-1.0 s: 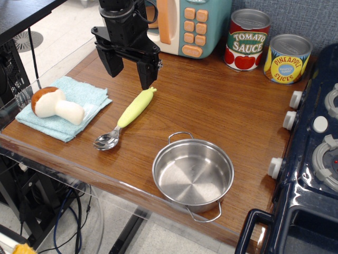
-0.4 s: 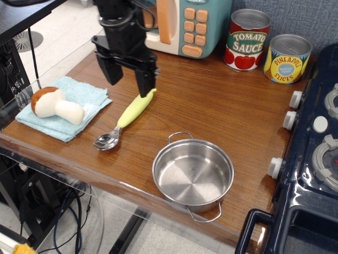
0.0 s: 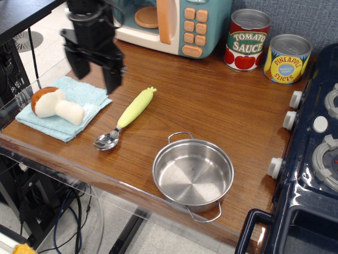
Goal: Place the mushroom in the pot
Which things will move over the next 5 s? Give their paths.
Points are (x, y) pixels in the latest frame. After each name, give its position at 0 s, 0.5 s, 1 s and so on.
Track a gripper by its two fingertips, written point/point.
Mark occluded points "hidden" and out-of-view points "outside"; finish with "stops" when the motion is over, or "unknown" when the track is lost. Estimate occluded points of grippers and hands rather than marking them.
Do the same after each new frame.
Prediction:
plush mushroom with brown cap: (56, 105) (56, 106) (56, 106) (59, 106) (61, 104) (76, 83) (133, 102) (187, 150) (196, 178) (199, 178) (201, 178)
steel pot with two handles: (193, 175) (193, 175) (193, 175) (193, 175) (193, 175) (193, 175) (193, 175) (193, 175) (194, 177) (198, 178) (201, 178)
black robot gripper: (82, 77)/(111, 93) (58, 85)/(88, 101) (34, 93)/(65, 109) (32, 99)/(56, 111) (40, 97)/(56, 106) (56, 76)/(69, 84) (112, 92)/(123, 101) (168, 138)/(176, 149) (178, 164)/(185, 177) (173, 140)/(187, 164) (168, 116)/(188, 151)

